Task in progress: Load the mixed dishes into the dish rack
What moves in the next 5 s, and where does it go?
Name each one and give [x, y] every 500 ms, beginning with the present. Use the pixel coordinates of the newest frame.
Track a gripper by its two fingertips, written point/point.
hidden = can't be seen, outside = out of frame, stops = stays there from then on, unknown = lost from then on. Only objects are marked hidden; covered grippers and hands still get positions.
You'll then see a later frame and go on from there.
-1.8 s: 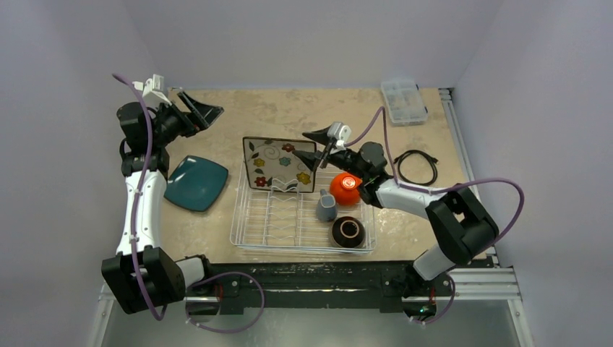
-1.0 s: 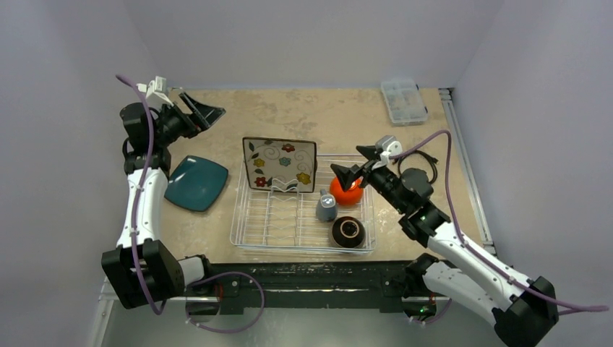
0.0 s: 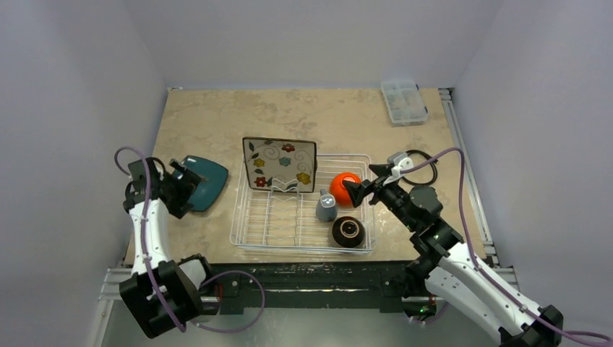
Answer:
teal square plate: [196, 183] [196, 183] [194, 179] [194, 174] [188, 163] [178, 122] [215, 82] [256, 105] [279, 136] [289, 165] [290, 184]
robot's left gripper: [193, 204]/[206, 179] [205, 219]/[207, 193] [198, 205]/[196, 185] [197, 198]/[196, 197] [193, 194]/[193, 193] [180, 154]/[180, 153] [202, 117]/[201, 116] [240, 132]/[240, 131] [255, 162]/[255, 162] [261, 185]/[261, 185] [259, 186]/[262, 185]
robot's right gripper: [343, 181]/[368, 165] [345, 182]/[370, 167] [345, 182]/[370, 167] [346, 182]/[371, 167] [345, 182]/[370, 167] [343, 183]/[368, 168] [332, 173]/[354, 164] [312, 162]/[329, 153] [305, 147]/[326, 139] [303, 157]/[311, 152] [302, 169]/[304, 168]

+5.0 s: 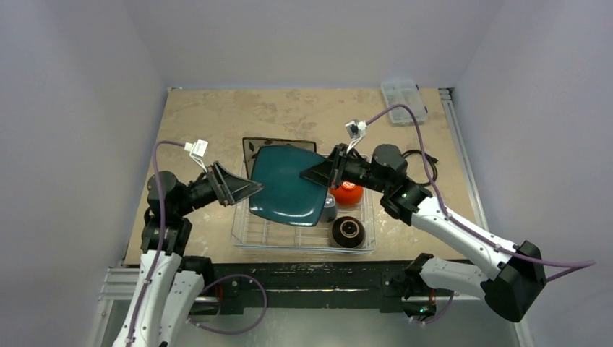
teal square plate: [289, 185] [313, 186] [311, 183] [295, 181] [286, 173] [282, 171] [282, 176] stops
robot's left gripper: [258, 185]/[262, 185] [196, 156]/[225, 156] [179, 117]/[213, 115] [176, 135]/[209, 133] [183, 133]/[213, 133] [185, 134]/[215, 133] [187, 133]/[216, 133] [188, 134]/[217, 133] [189, 134]/[218, 133] stops
robot's right gripper: [302, 172]/[303, 171] [332, 174]/[334, 172] [326, 172]/[328, 169] [299, 169]/[300, 166] [292, 162]/[293, 159] [289, 160]/[291, 157] [289, 167]/[291, 164] [288, 172]/[290, 169] [287, 170]/[292, 160] [295, 163]/[305, 148] [328, 161]/[353, 139]

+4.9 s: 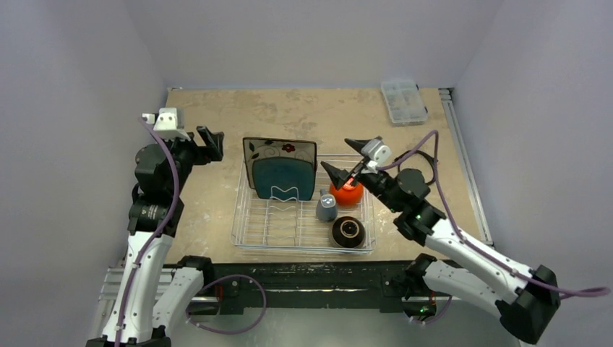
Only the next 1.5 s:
robot's left gripper: [194, 133]/[221, 132] [196, 133]/[224, 133] [180, 141]/[210, 140] [140, 169]/[174, 169]
robot's right gripper: [322, 161]/[344, 140] [395, 146]/[429, 147] [431, 153]/[464, 160] [475, 151]/[505, 159]

